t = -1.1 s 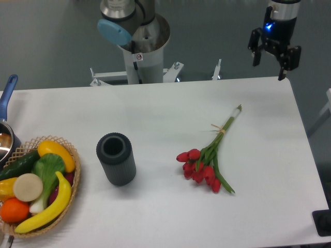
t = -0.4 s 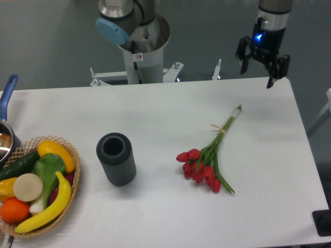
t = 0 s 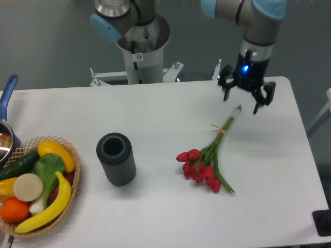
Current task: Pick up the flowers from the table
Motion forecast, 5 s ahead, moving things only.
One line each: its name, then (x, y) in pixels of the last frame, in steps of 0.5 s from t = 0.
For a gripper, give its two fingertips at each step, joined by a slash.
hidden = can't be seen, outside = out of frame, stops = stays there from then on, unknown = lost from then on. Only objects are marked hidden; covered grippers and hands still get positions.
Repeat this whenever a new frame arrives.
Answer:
bunch of red tulips: (210, 153) (210, 153) (210, 153) (210, 153) (210, 153) (210, 153) (209, 152) (207, 151) (210, 149) (216, 142) (226, 128)
gripper: (255, 109)/(228, 98) (238, 141)/(211, 130) (231, 150)/(206, 137) (225, 151)/(202, 138) (222, 153)/(200, 140) (220, 154)/(200, 142) (216, 154)/(202, 145) (214, 152)/(205, 147) (214, 151)/(207, 146) (223, 144)/(215, 141) (228, 134)/(218, 130)

